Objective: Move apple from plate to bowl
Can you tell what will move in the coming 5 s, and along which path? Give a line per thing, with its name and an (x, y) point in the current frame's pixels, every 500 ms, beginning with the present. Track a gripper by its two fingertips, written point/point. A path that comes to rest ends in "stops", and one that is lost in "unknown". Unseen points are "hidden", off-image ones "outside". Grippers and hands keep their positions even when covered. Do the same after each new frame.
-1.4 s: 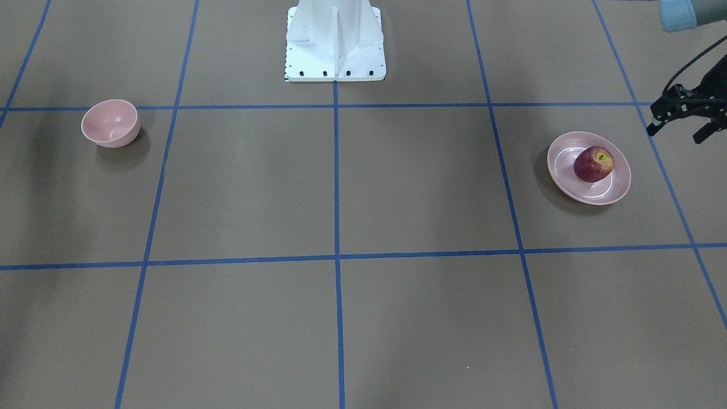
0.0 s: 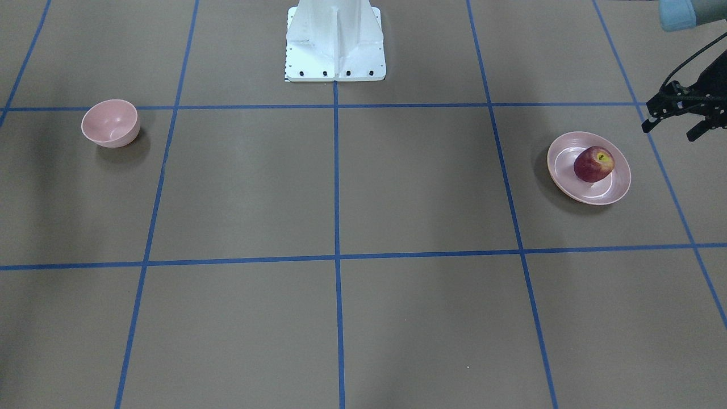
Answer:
small pink bowl: (110, 123) (110, 123) (110, 123) (110, 123) (110, 123) (110, 123) (116, 126) (122, 130) (127, 133) (238, 182) (289, 210)
robot's right gripper: outside outside outside (38, 139)/outside (81, 124)/(40, 140) (100, 126)/(61, 140) (106, 129)/(77, 139) (91, 133)/(89, 133) (108, 144)/(106, 145) (207, 185)/(205, 185) (292, 222)/(291, 222)

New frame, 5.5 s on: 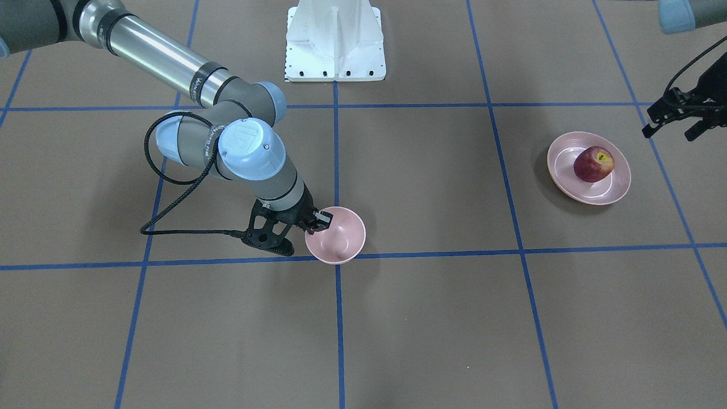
red apple: (593, 164) (593, 164) (593, 164) (593, 164) (593, 164) (593, 164) (591, 165) (532, 169) (445, 174) (389, 196) (343, 225)
robot's left gripper: (686, 138)/(646, 135) (686, 139)/(646, 136) (657, 146)/(616, 145) (632, 150)/(592, 148) (617, 160)/(581, 159) (613, 162)/(577, 161) (606, 164)/(576, 164) (582, 160)/(550, 159) (476, 160)/(440, 164) (373, 199)/(336, 207) (353, 219)/(316, 228)
robot's right gripper: (311, 231)/(309, 230) (315, 232)/(308, 230) (307, 224)/(271, 216) (245, 206)/(207, 202) (244, 205)/(205, 201) (237, 208)/(199, 203) (159, 198)/(120, 195) (57, 176)/(14, 178) (16, 167)/outside (9, 164)/outside (12, 159)/outside

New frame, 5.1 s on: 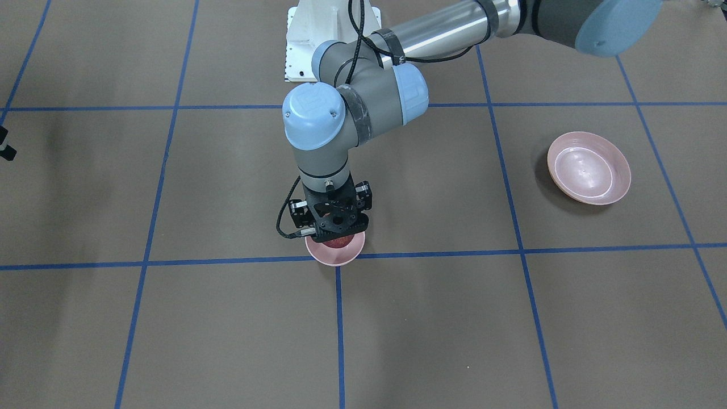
robot's left gripper: (353, 220)/(317, 229) (353, 221)/(317, 230) (352, 223)/(314, 232) (353, 221)/(311, 231) (420, 202)/(376, 205) (596, 169)/(548, 162) (722, 154)/(671, 142) outside/(695, 137) outside/(695, 134) stops
robot's right gripper: (13, 159)/outside (10, 160)/outside (10, 160)/outside (8, 161)/outside outside outside outside outside outside outside outside

